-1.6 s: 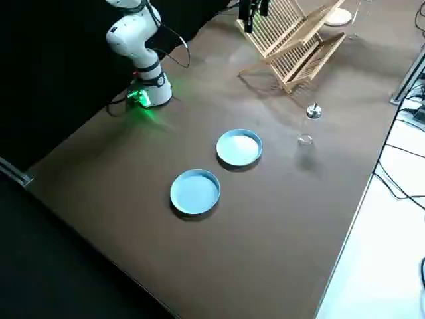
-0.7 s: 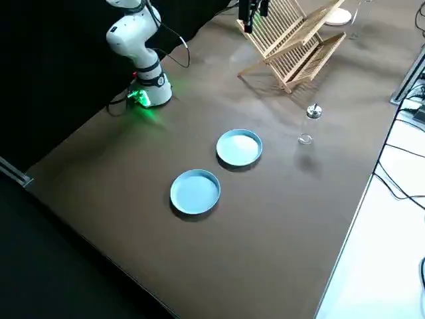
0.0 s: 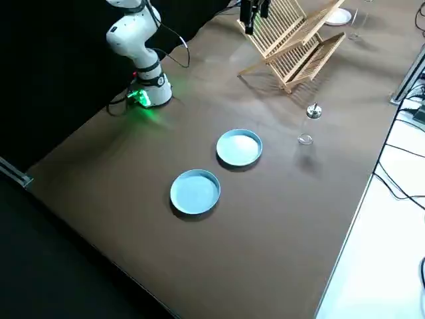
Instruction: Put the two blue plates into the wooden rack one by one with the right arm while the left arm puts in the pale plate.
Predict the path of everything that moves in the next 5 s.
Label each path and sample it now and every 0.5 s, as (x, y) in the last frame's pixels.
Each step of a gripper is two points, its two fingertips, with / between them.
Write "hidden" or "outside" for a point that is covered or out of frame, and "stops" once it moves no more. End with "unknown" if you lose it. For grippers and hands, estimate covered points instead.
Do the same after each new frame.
blue plate: (239, 148) (239, 148) (239, 148) (239, 148) (239, 148) (239, 147) (239, 147) (239, 146) (234, 136) (229, 125) (232, 92)
pale plate: (336, 17) (336, 17) (336, 17) hidden hidden hidden hidden (296, 1) (293, 6) (290, 11) hidden
left gripper: (249, 35)/(264, 18) (246, 67)/(261, 51) (244, 100)/(258, 84) (239, 125)/(252, 109) (234, 149)/(246, 135) (234, 156)/(243, 144) (236, 159)/(242, 151) (237, 163)/(240, 158) (234, 153)/(236, 149) (230, 142)/(233, 138) (233, 108)/(235, 105)

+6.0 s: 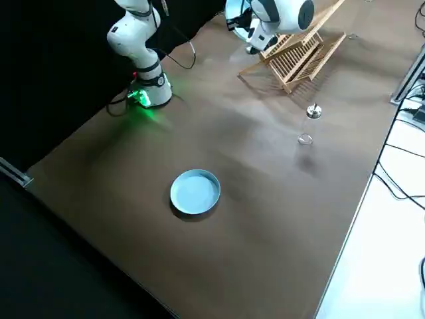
blue plate: (241, 16) (250, 20) (258, 24) (265, 28) (264, 31) (264, 33) stops
left gripper: (242, 29)/(244, 26) (249, 30)/(252, 28) (257, 32)/(260, 30) (263, 34)/(267, 31) (261, 36)/(268, 30) (259, 38)/(270, 28) (245, 71)/(256, 59) (219, 133)/(229, 119) (193, 197)/(199, 182) (186, 207)/(193, 192) (183, 211)/(190, 198)

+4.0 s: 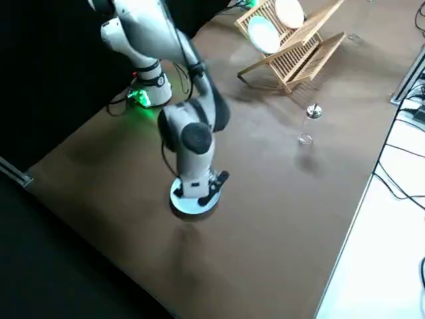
blue plate: (195, 191) (195, 191) (196, 191) (196, 188) (197, 186) (203, 163) (208, 140) (224, 96) (241, 53) (255, 19) (260, 23)
left gripper: (193, 197)/(199, 182) (186, 207)/(193, 192) (183, 211)/(190, 198) (185, 207)/(190, 199) (187, 203)/(189, 199) (195, 180)/(197, 176) (203, 158)/(205, 154) (221, 112)/(224, 108) (239, 66)/(242, 63) (255, 30)/(258, 27) (260, 32)/(263, 29)

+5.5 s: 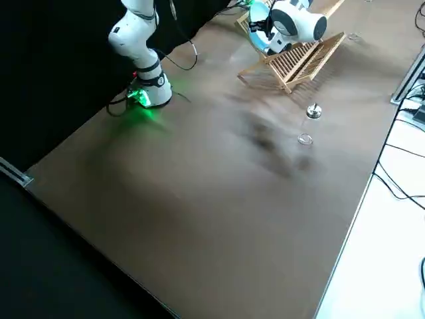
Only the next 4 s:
blue plate: (264, 26) (265, 33) stops
left gripper: (265, 34)/(268, 31) (263, 39)/(273, 31) (264, 40)/(277, 29) (267, 39)/(279, 27) (267, 38)/(280, 25) (266, 38)/(281, 22) (265, 37)/(280, 20) (257, 38)/(271, 21) (251, 38)/(265, 21)

